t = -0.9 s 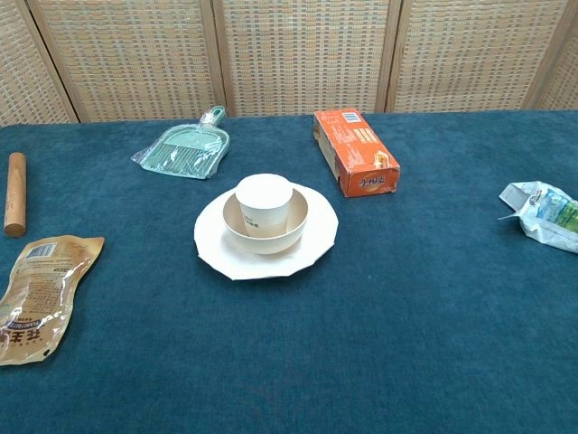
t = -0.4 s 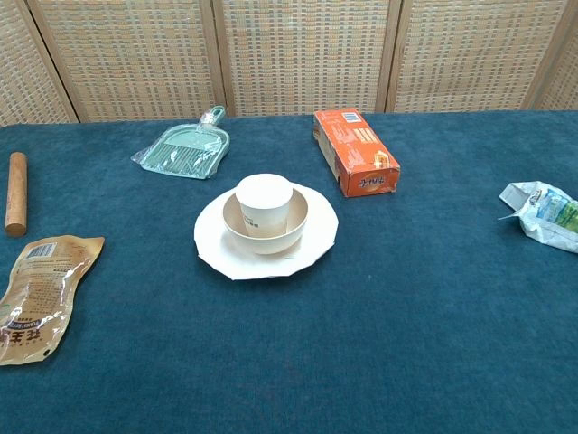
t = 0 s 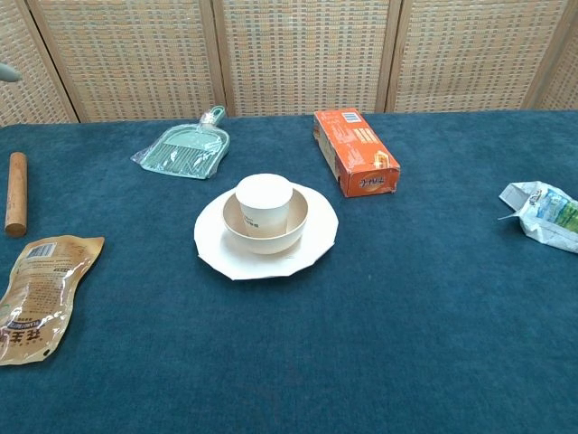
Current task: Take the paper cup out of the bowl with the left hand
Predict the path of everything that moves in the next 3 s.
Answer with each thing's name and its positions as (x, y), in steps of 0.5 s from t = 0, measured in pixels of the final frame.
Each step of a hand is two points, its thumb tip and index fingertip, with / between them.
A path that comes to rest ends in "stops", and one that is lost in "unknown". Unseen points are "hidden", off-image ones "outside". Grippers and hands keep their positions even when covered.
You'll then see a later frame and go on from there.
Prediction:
white paper cup: (265, 208) (265, 208) (266, 209) (270, 202) (238, 148) (134, 156) (122, 212)
five-fingered robot hand: (0, 158)/(18, 77) (157, 189)/(208, 112) (229, 206)/(272, 153) (255, 212)/(284, 172) (226, 157)/(252, 114) (120, 165)/(145, 121) (103, 238)/(142, 183)

